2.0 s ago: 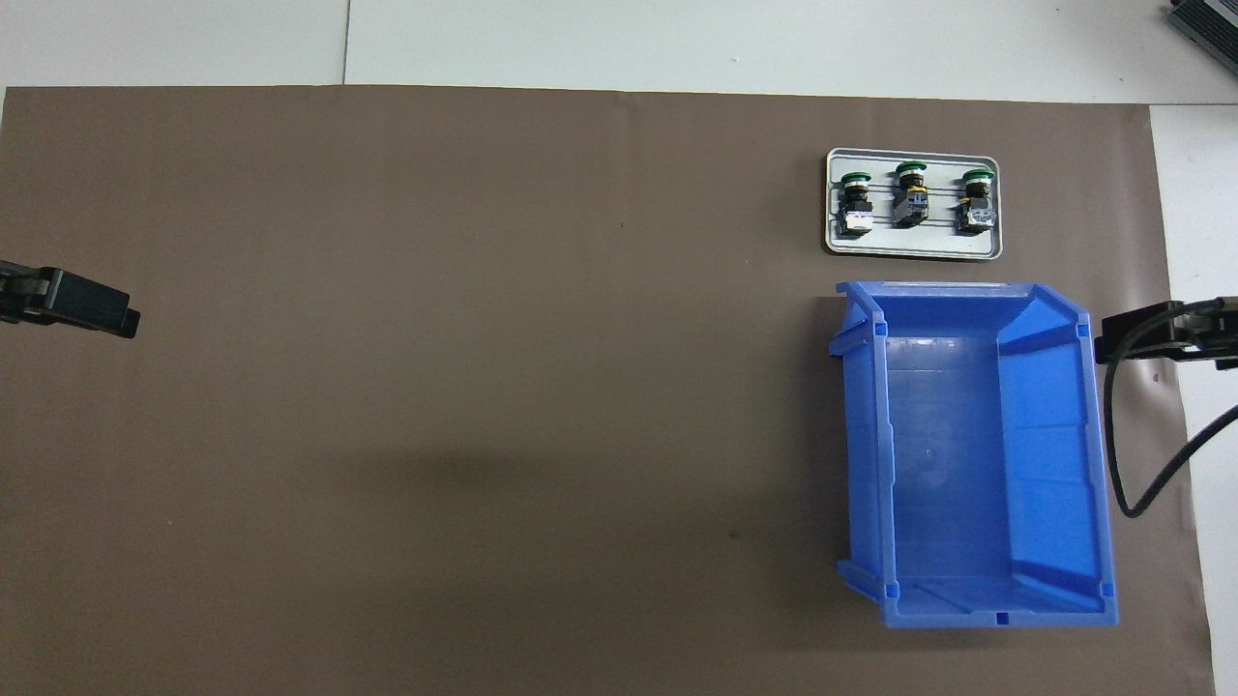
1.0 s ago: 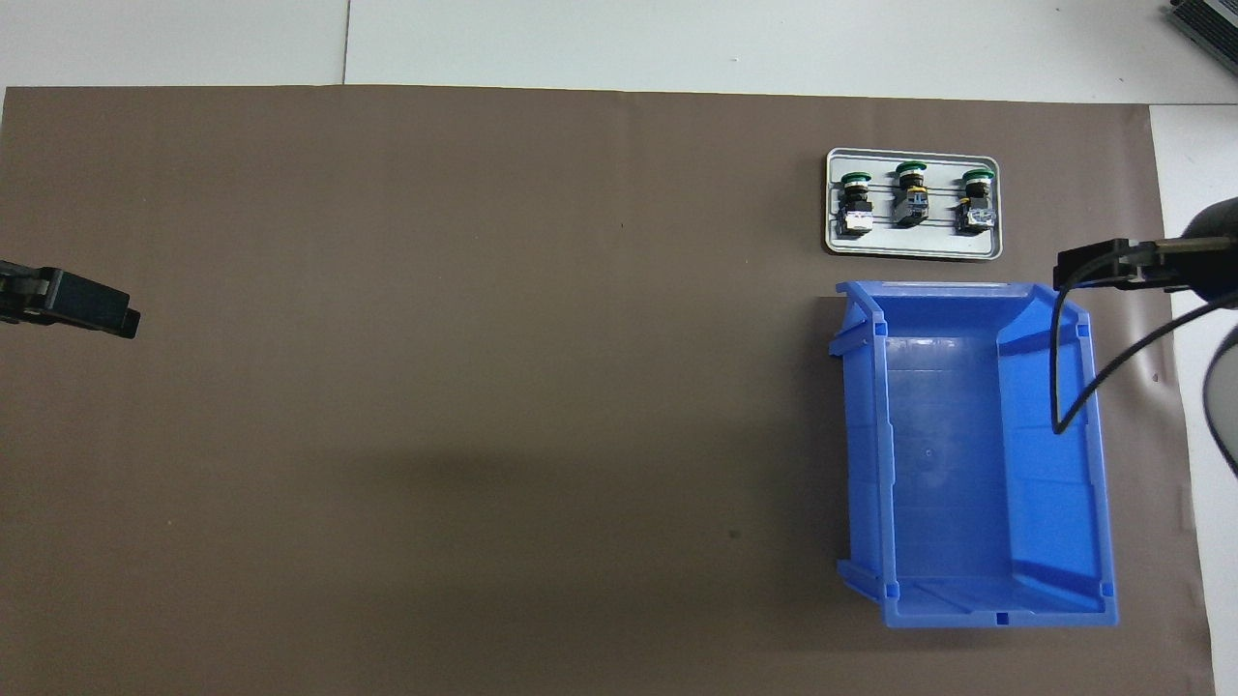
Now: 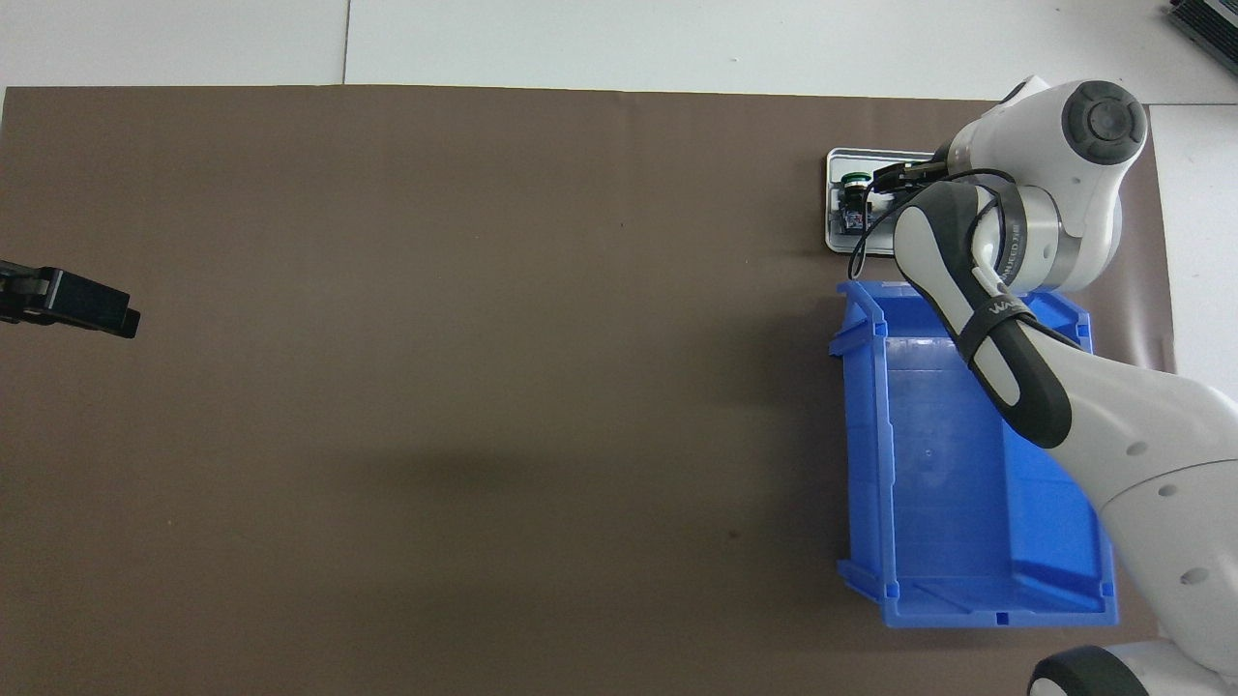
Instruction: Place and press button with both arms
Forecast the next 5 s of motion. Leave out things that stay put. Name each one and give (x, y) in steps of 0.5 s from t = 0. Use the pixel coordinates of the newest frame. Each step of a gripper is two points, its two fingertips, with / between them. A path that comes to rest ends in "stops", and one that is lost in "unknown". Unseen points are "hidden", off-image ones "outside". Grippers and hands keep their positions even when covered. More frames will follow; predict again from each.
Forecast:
green push button: (911, 193) (911, 193) (911, 190) (933, 135) (830, 146) hidden hidden (519, 367) stops
robot's left gripper: (124, 323)/(15, 310) (124, 323)/(15, 310) (124, 323)/(15, 310) (124, 323)/(15, 310) (124, 323)/(15, 310) (124, 323)/(15, 310) (124, 323)/(15, 310) (124, 323)/(15, 310) (124, 323)/(15, 310) (137, 297)/(30, 281) (219, 312)/(141, 255)
robot's right gripper: (951, 180)/(885, 185) (947, 187)/(886, 193) (922, 196)/(899, 198) (948, 152)/(923, 146) (843, 166)/(826, 141) (630, 286)/(625, 258) (530, 352)/(530, 328) (513, 387)/(512, 363) (506, 395)/(501, 341) (553, 346)/(536, 271) (783, 280)/(739, 204)

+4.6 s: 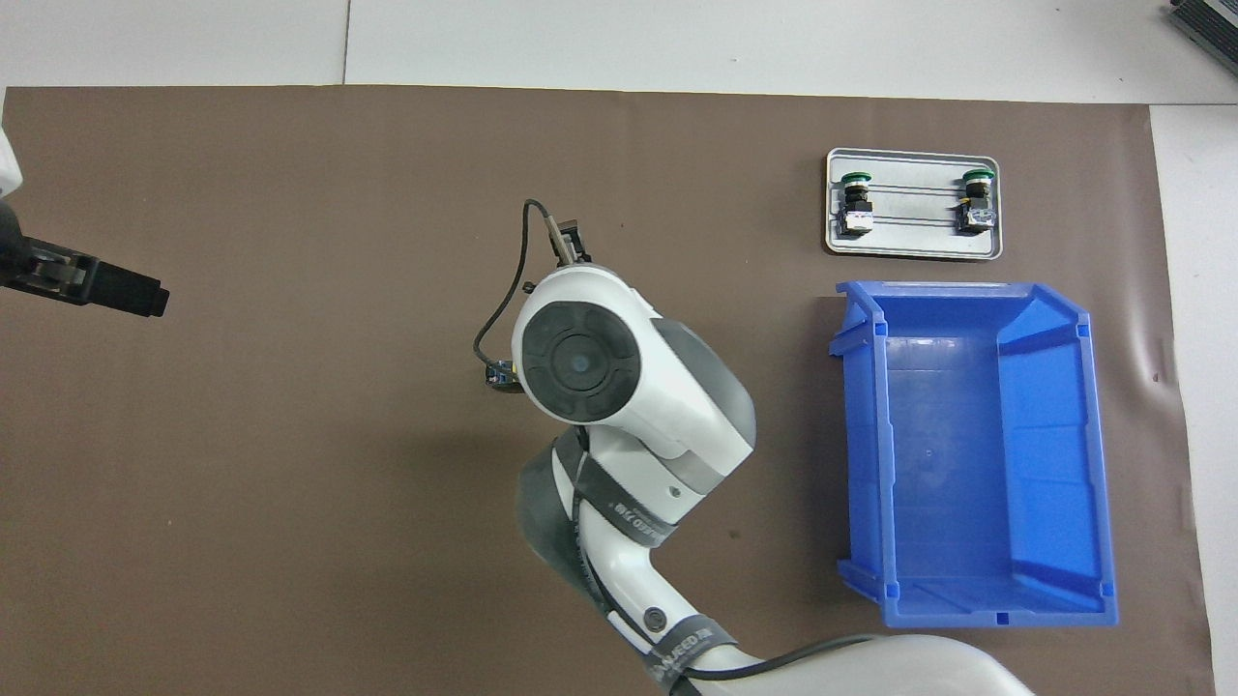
robot's left gripper: (155, 300)/(52, 275) (237, 316)/(166, 250) (332, 325)/(292, 242) (432, 346)/(420, 267) (493, 377)/(485, 308) (525, 382)/(518, 317) (548, 390)/(540, 334) (553, 402)/(548, 352) (548, 397)/(543, 355) (538, 367)/(535, 338) (487, 327)/(481, 298)
robot's right gripper: (601, 328)/(579, 251) (850, 268)/(796, 198) (1097, 263)/(999, 234) outside/(1138, 304) (1236, 354)/(1125, 347) outside/(1137, 341) outside/(1150, 349) (1232, 358)/(1119, 345) (1210, 347)/(1094, 339) (1203, 358)/(1089, 351) (1201, 358)/(1087, 351)

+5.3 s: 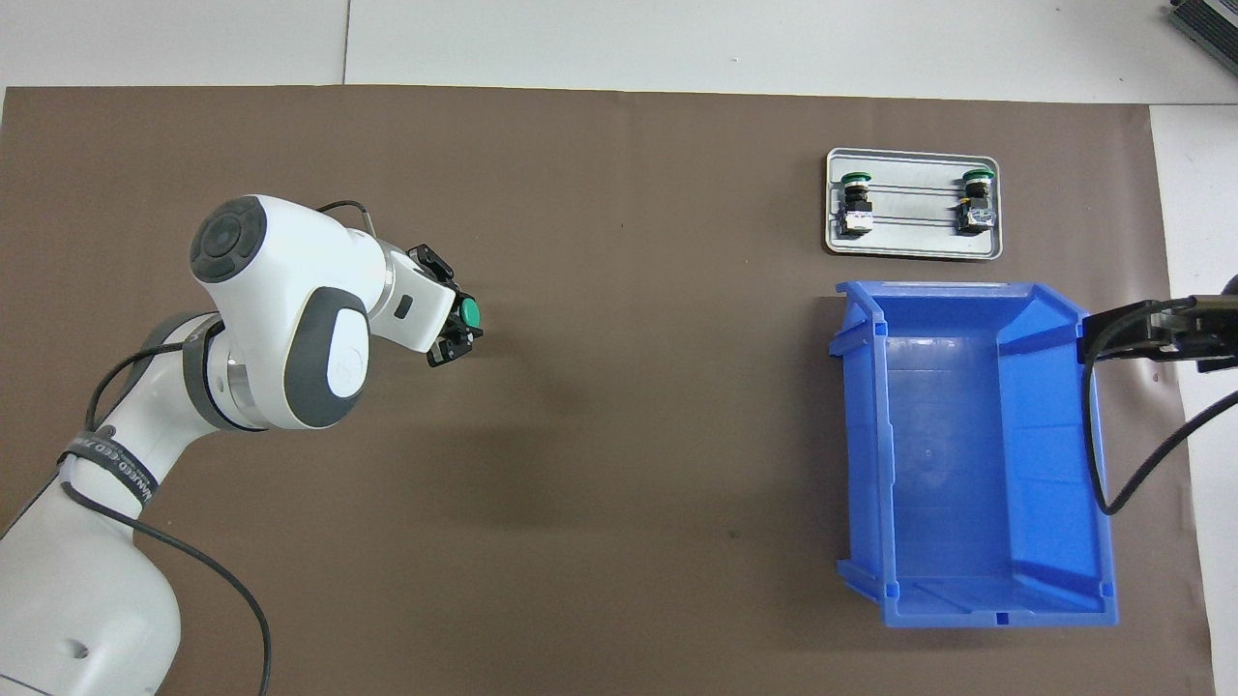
green push button: (464, 313) (433, 313) (465, 351) (472, 384) (445, 409) (433, 427) (428, 430) stops
robot's left gripper: (475, 329)/(468, 301) (447, 327)/(439, 301) (487, 362)/(478, 335) (485, 387)/(476, 359) (452, 414)/(444, 384) (450, 434)/(442, 405) (443, 436)/(434, 408) (436, 450)/(420, 398) (434, 458)/(416, 399) (412, 469)/(398, 410) (337, 465)/(332, 407)

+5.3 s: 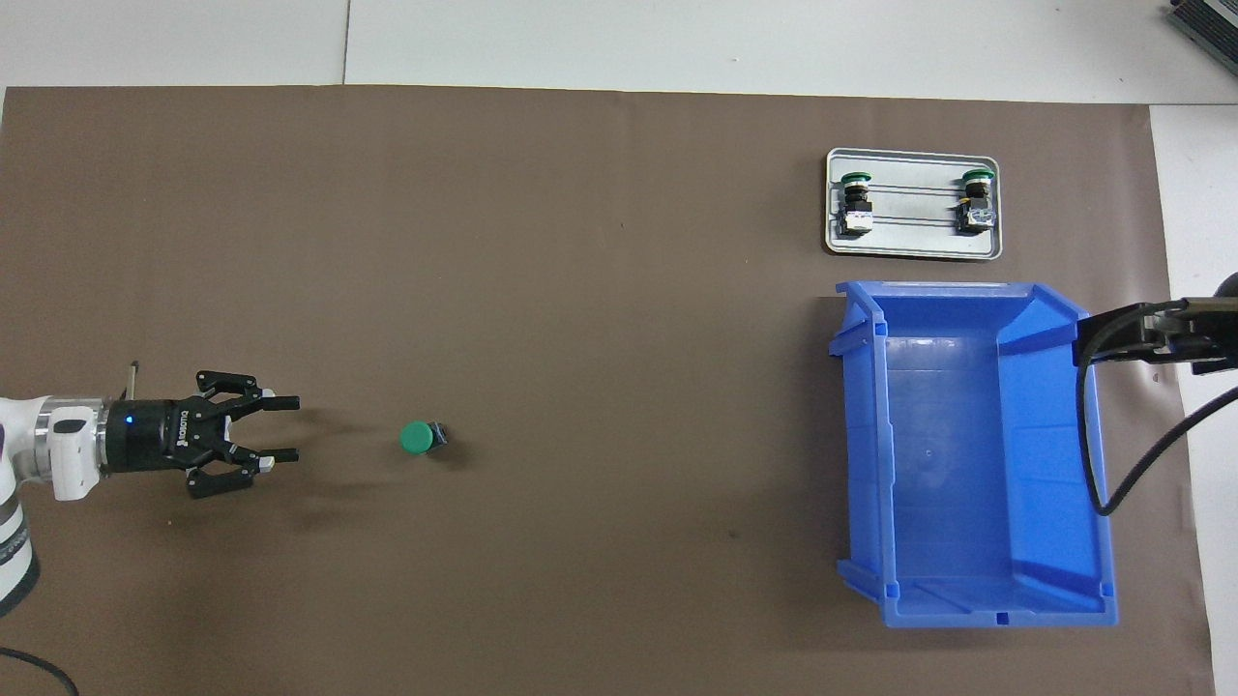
robot's left gripper: (296, 453)/(296, 401) (234, 402)/(234, 400) (265, 374)/(265, 373) (307, 382)/(306, 382) (388, 403)/(387, 403) (415, 429)/(415, 428) (412, 427)/(411, 427) (344, 385)/(316, 375) (206, 331)/(104, 308) (165, 303)/(56, 282) (143, 336)/(37, 320)
robot's right gripper: (1196, 361)/(1082, 353) (1196, 361)/(1082, 353) (1196, 361)/(1082, 353) (1196, 361)/(1082, 353) (1196, 361)/(1082, 353) (1196, 361)/(1082, 353) (1196, 361)/(1082, 353) (1193, 361)/(1080, 353) (1035, 342)/(928, 339) (662, 355)/(569, 363) (499, 411)/(416, 425)

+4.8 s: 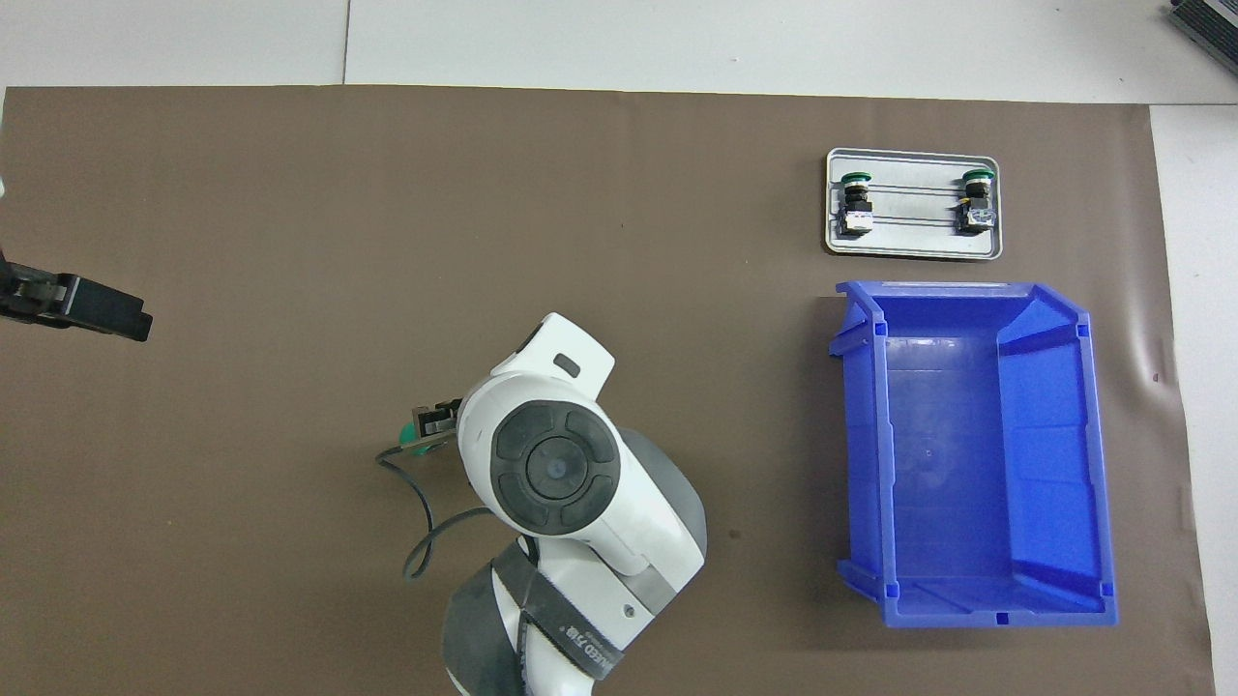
green push button: (422, 437) (422, 437) (422, 437) (427, 423) (439, 391) hidden (814, 273) (966, 298) (970, 340) (946, 360) (937, 364)
robot's left gripper: (137, 325)/(30, 309) (155, 349)/(49, 331) (154, 340)/(47, 323) (153, 341)/(47, 323) (146, 341)/(39, 324) stops
robot's right gripper: (539, 396)/(455, 410) (458, 422)/(379, 440) (454, 418)/(384, 443) (439, 426)/(402, 441) (446, 422)/(417, 435) (575, 303)/(538, 314) (839, 280)/(801, 291) (991, 295)/(959, 308) (974, 337)/(946, 347) (951, 357)/(924, 366) (945, 361)/(911, 370)

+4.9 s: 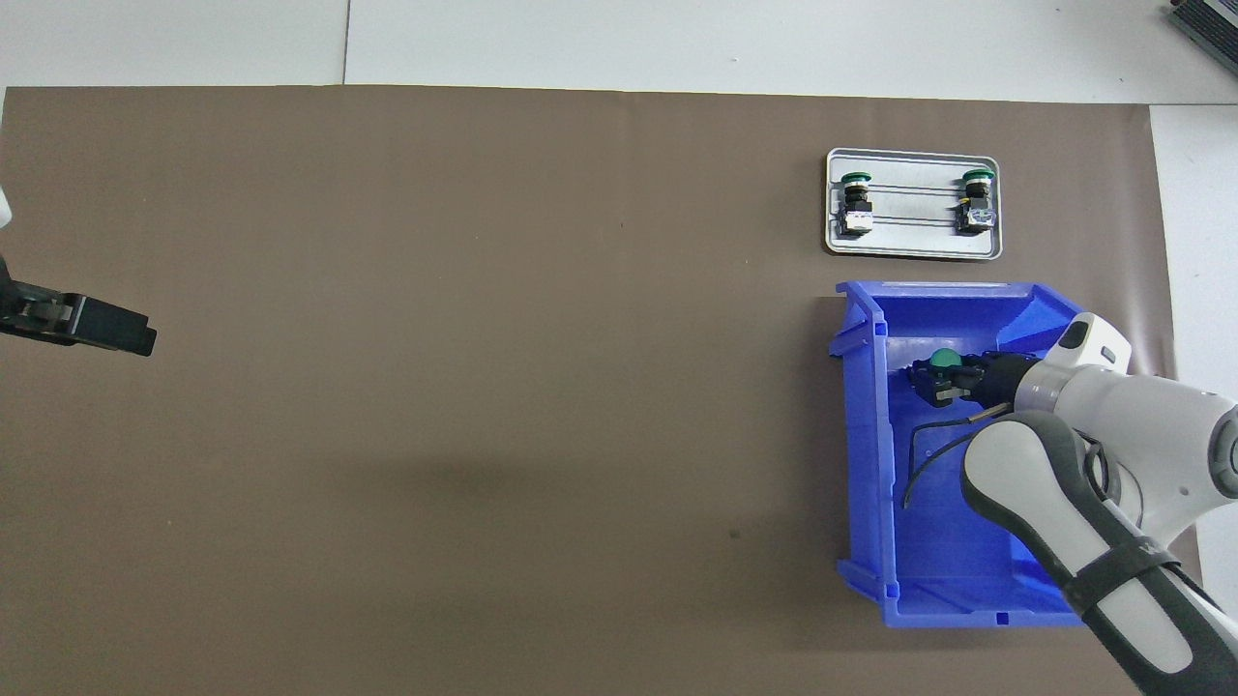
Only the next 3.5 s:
robot's right gripper: (942, 360)/(916, 368) (966, 342)/(906, 360) (990, 293)/(923, 313) (1080, 273)/(992, 288) (1186, 301)/(1081, 283) outside/(1182, 352) outside/(1185, 319) outside/(1143, 320)

